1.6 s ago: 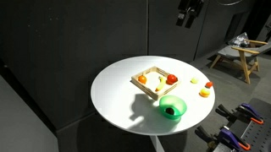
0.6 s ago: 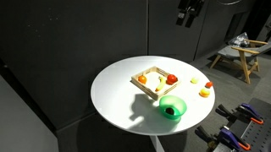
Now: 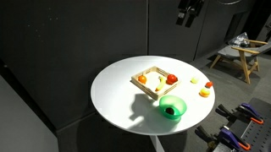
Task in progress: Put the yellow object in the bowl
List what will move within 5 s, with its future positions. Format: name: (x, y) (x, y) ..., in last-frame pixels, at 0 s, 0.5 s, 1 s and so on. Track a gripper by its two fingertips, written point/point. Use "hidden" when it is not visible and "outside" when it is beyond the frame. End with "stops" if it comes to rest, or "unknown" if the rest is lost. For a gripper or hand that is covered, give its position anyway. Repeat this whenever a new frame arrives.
gripper: (188, 28)/(180, 26) (188, 28)/(180, 26) (188, 28)/(180, 26) (188, 28)/(179, 27) (188, 30)/(179, 29) (187, 33)/(178, 35) (187, 40)/(179, 43) (191, 44)/(182, 47) (197, 43)/(188, 46) (202, 48)/(194, 51) (205, 54)/(198, 59)

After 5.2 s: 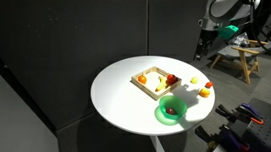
gripper: (206, 56)/(199, 61) (206, 57)/(199, 62) (206, 57)/(199, 62) (209, 59)/(202, 64) (213, 63)/(205, 68) (218, 72)/(210, 77) (221, 80)/(213, 85) (220, 84)/(211, 89) (217, 85)/(208, 89) (215, 85)/(206, 89) (214, 87)/(205, 91)

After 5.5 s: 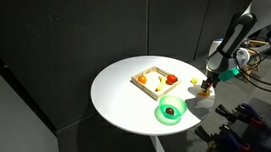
yellow-orange round fruit: (205, 92) (205, 92) (205, 92) (205, 92) (205, 92) (206, 90) (206, 87) (203, 83) (200, 81) (198, 83) (196, 84)
gripper: (214, 88)/(205, 92) (214, 88)/(205, 92) (214, 89)/(205, 93) (211, 89)/(203, 93) (210, 90)/(203, 94) (209, 91)/(203, 94) (210, 87)/(204, 90) (206, 82)/(202, 86) (202, 79)/(199, 84) (201, 81)/(198, 86) (197, 83)/(192, 88)

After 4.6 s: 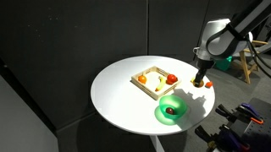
yellow-orange round fruit: (198, 83) (195, 84) (193, 85) (193, 85) (191, 83) (187, 81) (182, 83) (180, 85) (178, 88) (177, 92) (176, 95)
gripper: (200, 82)/(197, 86) (196, 83)/(191, 88) (196, 84)/(190, 88) (196, 84)/(190, 88) (195, 83)/(189, 87) (189, 80)/(184, 84) (185, 81)/(181, 86) (182, 83)/(178, 89) (180, 85)/(177, 92) (179, 89)/(177, 96) (178, 92)/(175, 99)

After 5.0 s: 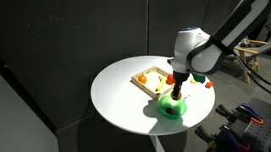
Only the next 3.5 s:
yellow-orange round fruit: (176, 95) (176, 99) (175, 107) (174, 108) stops
gripper: (178, 92)/(175, 99) (178, 92)/(175, 101) (180, 91)/(176, 100) (185, 86)/(178, 94) (189, 80)/(181, 87) (193, 73)/(184, 79) (198, 68)/(189, 74) (200, 68)/(190, 73)

